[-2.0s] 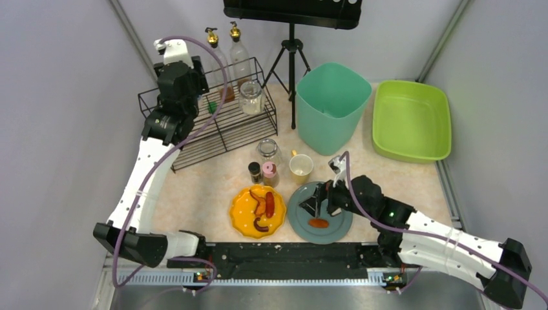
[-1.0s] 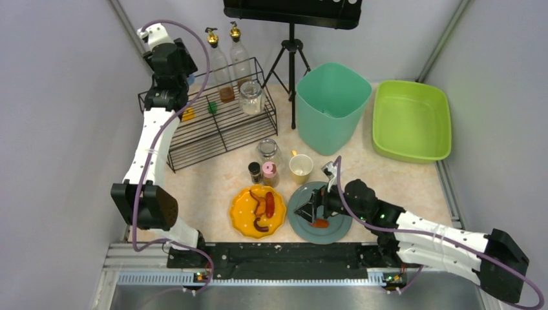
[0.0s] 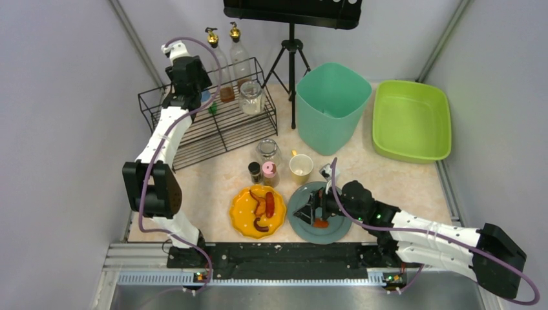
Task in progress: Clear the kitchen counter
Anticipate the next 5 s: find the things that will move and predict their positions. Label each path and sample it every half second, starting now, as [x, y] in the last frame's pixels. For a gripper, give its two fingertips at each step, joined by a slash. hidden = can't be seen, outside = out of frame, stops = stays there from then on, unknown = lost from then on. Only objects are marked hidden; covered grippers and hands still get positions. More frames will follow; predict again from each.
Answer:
round glass jar: [269, 153] [269, 153] [269, 153] [269, 153] [269, 153] [269, 153] [269, 153] [269, 153] [269, 153] [268, 144] [253, 115]
robot's left gripper: [186, 82]/[202, 75] [186, 82]/[206, 75] [182, 79]/[207, 71] [189, 87]/[215, 80] [233, 132]/[258, 132] [249, 144]/[272, 146] [258, 140]/[280, 142] [257, 148]/[277, 151] [258, 148]/[276, 151] [257, 137]/[275, 141] [241, 103]/[263, 106]
robot's right gripper: [293, 212]/[307, 201] [294, 213]/[307, 202] [294, 213]/[308, 203] [296, 210]/[311, 199] [304, 207]/[321, 197] stops

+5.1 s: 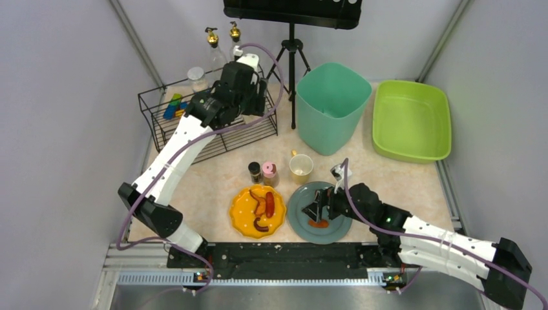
round glass jar: [251, 110] [215, 111] [216, 108] [223, 105] stops
robot's left gripper: [237, 100]/[259, 104] [201, 104]/[222, 103] [203, 102]/[223, 100] [211, 99]/[230, 97] [211, 99]/[232, 96] [207, 92]/[232, 88] [231, 124]/[257, 128] [241, 164]/[264, 169] [237, 167]/[259, 170] [242, 162]/[261, 165] [245, 164]/[262, 167]

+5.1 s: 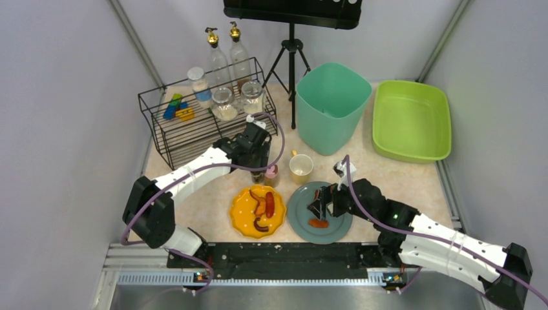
black-capped shaker: [255, 172] [255, 172] [255, 172] hidden hidden [180, 120] [175, 126] [172, 130] [172, 130] hidden [172, 140]
robot's left gripper: [246, 165]/[262, 167] [249, 167]/[262, 169] [245, 164]/[256, 166] [224, 131]/[237, 132] [188, 115]/[201, 113] [166, 125]/[178, 120] [163, 128]/[175, 123] [161, 127]/[175, 121] [160, 128]/[179, 119] [197, 130]/[219, 125] [239, 153]/[260, 154]
robot's right gripper: [308, 205]/[327, 196] [307, 206]/[326, 197] [306, 206]/[325, 197] [304, 207]/[322, 198] [301, 211]/[318, 202] [298, 213]/[313, 203] [298, 216]/[313, 206] [299, 217]/[314, 207] [300, 217]/[314, 207] [301, 217]/[316, 208] [304, 211]/[321, 202]

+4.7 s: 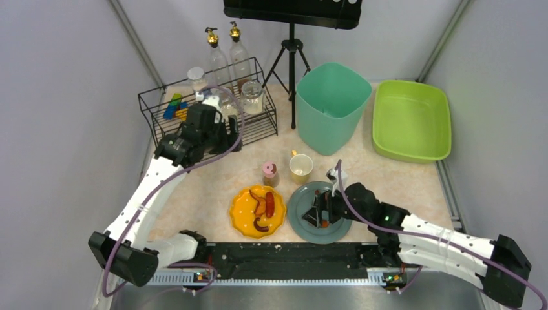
pink-capped shaker: [270, 174] [270, 174] [270, 174] [270, 174] [262, 164] [243, 146] [208, 122] [197, 111] [200, 115] stops
robot's left gripper: [219, 144]/[241, 143] [244, 154]/[265, 156] [258, 162]/[280, 167] [263, 166]/[280, 170] [261, 164]/[271, 166] [241, 137]/[253, 139] [198, 112]/[211, 111] [190, 106]/[202, 104] [192, 109]/[203, 106] [186, 112]/[209, 106] [188, 114]/[212, 108]

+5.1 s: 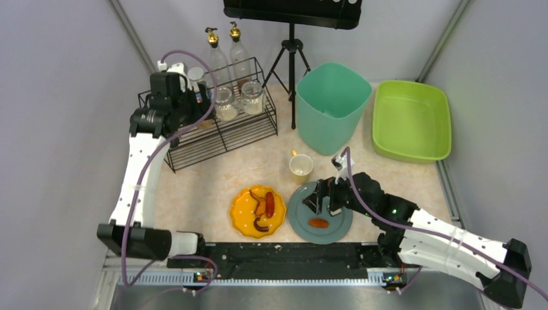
yellow mug: [301, 168] [301, 168] [301, 168] [301, 168] [301, 168] [300, 167] [297, 165] [295, 163] stops
yellow scalloped plate with food: [258, 212] [258, 212] [258, 212] [258, 212] [258, 212] [256, 212] [250, 212] [244, 212] [239, 212] [232, 212] [225, 213]
grey-blue plate: [319, 212] [319, 212] [319, 212] [319, 212] [319, 212] [317, 212] [311, 210] [305, 209] [299, 208] [293, 207] [286, 206]
red toy drumstick: [316, 199] [316, 199] [316, 199] [316, 199] [316, 199] [313, 198] [306, 197] [301, 196] [295, 195] [288, 194] [281, 194]
white food cube: [334, 209] [334, 209] [334, 209] [334, 209] [334, 209] [331, 208] [324, 206] [319, 204] [313, 202] [306, 201] [298, 200]
orange-brown food piece: [319, 224] [319, 224] [319, 224] [319, 224] [319, 224] [316, 223] [310, 220] [305, 219] [299, 218] [293, 217] [286, 217]
robot's left gripper: [190, 116]/[214, 111] [225, 143]/[248, 144] [242, 170]/[264, 172] [257, 179]/[276, 181] [263, 182]/[281, 184] stops
robot's right gripper: [303, 199]/[322, 191] [305, 184]/[327, 177] [328, 191]/[353, 191] [338, 203]/[360, 212] [342, 214]/[361, 223] [337, 216]/[349, 222] [333, 213]/[338, 217] [326, 209]/[331, 213] [323, 210]/[327, 212] [318, 208]/[321, 210] [311, 207]/[312, 208]

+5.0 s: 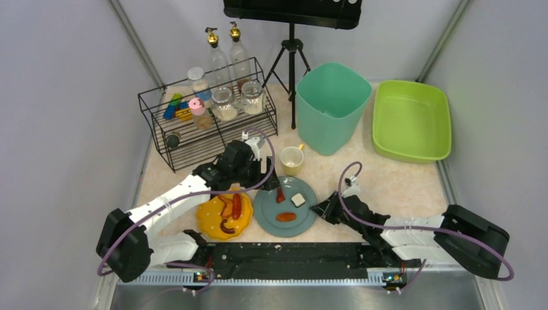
robot's left gripper: [262, 183]/[281, 185] [260, 183]/[279, 185] [258, 182]/[277, 184] [256, 181]/[276, 183] [256, 181]/[276, 183] [257, 186]/[277, 187] [260, 188]/[267, 188] [257, 188]/[257, 188] [261, 193]/[261, 193] stops

